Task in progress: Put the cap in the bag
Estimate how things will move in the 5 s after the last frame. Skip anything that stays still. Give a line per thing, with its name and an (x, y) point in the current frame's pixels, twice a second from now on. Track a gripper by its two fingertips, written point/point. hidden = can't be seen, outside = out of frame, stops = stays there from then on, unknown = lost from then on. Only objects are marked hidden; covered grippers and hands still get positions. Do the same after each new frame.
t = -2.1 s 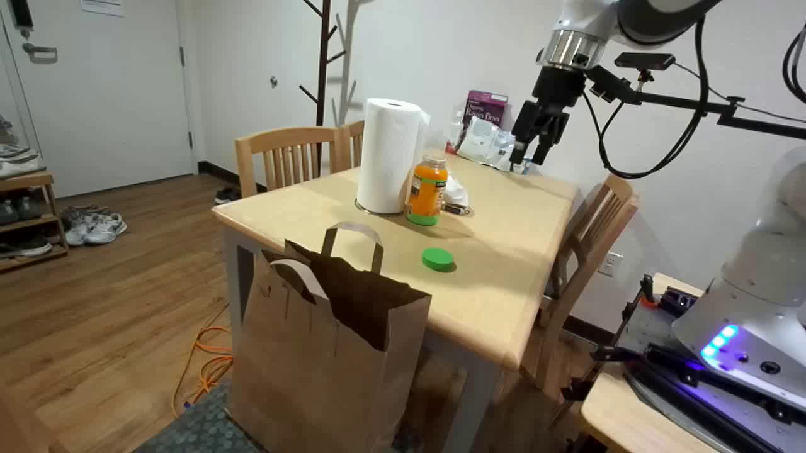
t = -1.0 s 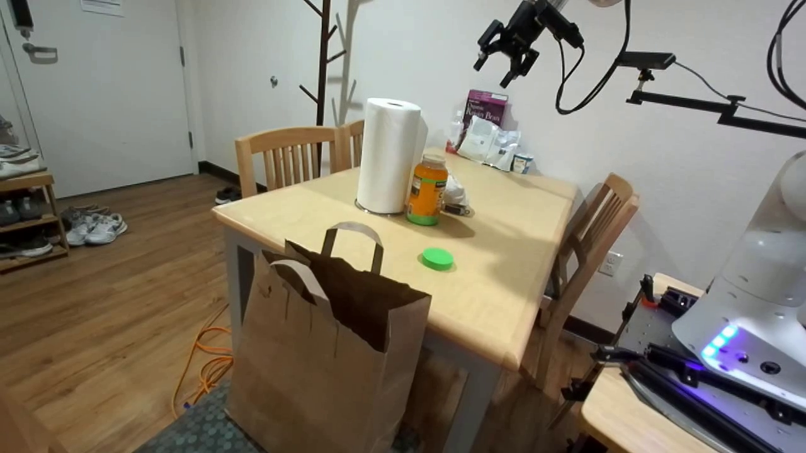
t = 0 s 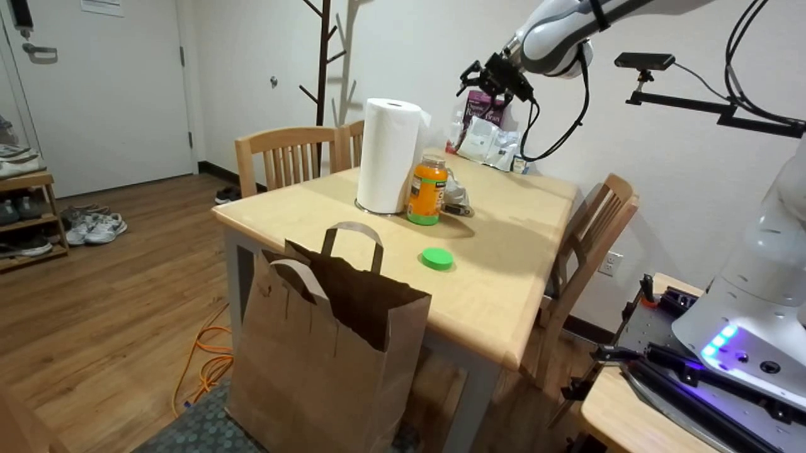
gripper: (481, 116)/(459, 97) (495, 134)/(474, 118) (507, 151)/(481, 141) (496, 162)/(467, 152) (493, 174)/(465, 166) (486, 180)/(459, 171) (467, 181)/(441, 172) (465, 192)/(439, 184) (464, 202)/(445, 198) (457, 200)/(450, 198) (456, 198)/(454, 198)

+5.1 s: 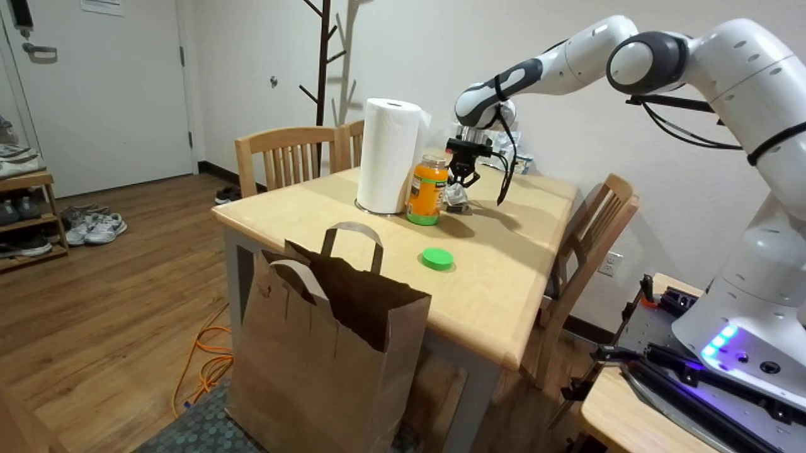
white baseball cap: (447, 195) (444, 189) (442, 162) (450, 133) (453, 114) (463, 122) (468, 146) (462, 168) (455, 190) (450, 234) (444, 283)
gripper: (456, 198)/(454, 198) (454, 192)/(452, 192) (453, 163)/(450, 162) (458, 134)/(456, 133) (462, 114)/(459, 113) (470, 107)/(467, 107) (482, 162)/(479, 162) (484, 183)/(481, 183) (464, 186)/(463, 186) (454, 199)/(453, 200) (453, 268)/(453, 270)

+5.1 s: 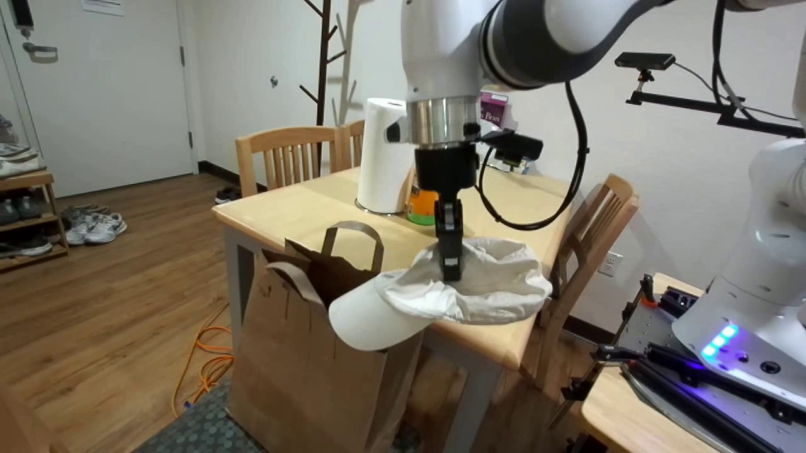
white baseball cap: (443, 289) (413, 316) (375, 306) (356, 258) (375, 234) (389, 240) (391, 256) (393, 272) (384, 275) (372, 274) (360, 273)
gripper: (451, 278)/(451, 280) (425, 310)/(425, 312) (387, 291)/(387, 294) (366, 239)/(365, 241) (383, 210)/(381, 212) (410, 218)/(408, 220) (404, 234)/(402, 236) (405, 258)/(403, 260) (404, 275)/(403, 278) (385, 266)/(383, 268) (374, 252)/(373, 255)

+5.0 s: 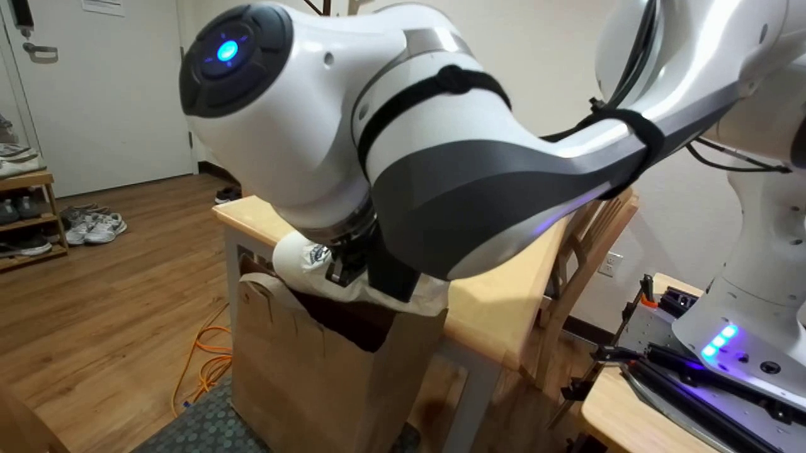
white baseball cap: (360, 273) (350, 265) (340, 257) (343, 233) (353, 231) (365, 236) (377, 240) (374, 250) (374, 256) (376, 266) (378, 275)
gripper: (374, 252)/(373, 255) (367, 243)/(365, 246) (359, 232)/(357, 234) (359, 210)/(357, 213) (372, 197)/(370, 199) (384, 209)/(382, 211) (385, 221)/(383, 223) (384, 229)/(382, 231) (384, 232)/(382, 234) (387, 246)/(385, 247) (391, 254)/(386, 260)

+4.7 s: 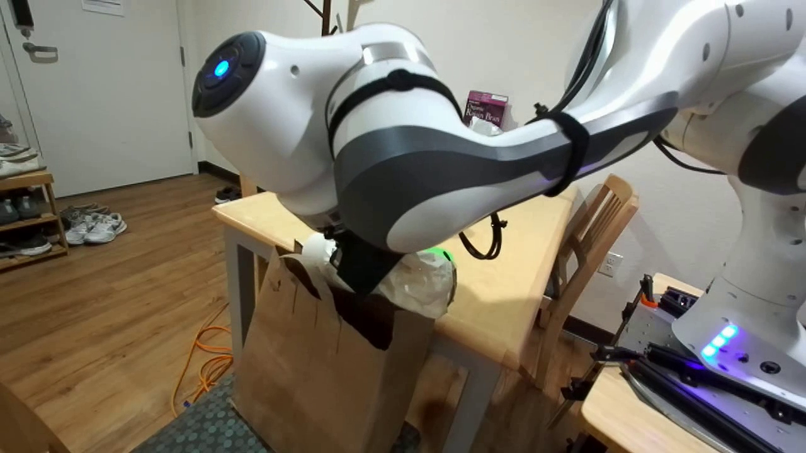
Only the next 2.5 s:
gripper: (389, 252)/(387, 254) (394, 251)/(380, 266) (393, 234)/(356, 271) (382, 183)/(325, 221) (384, 79)/(316, 90) (402, 54)/(347, 53)

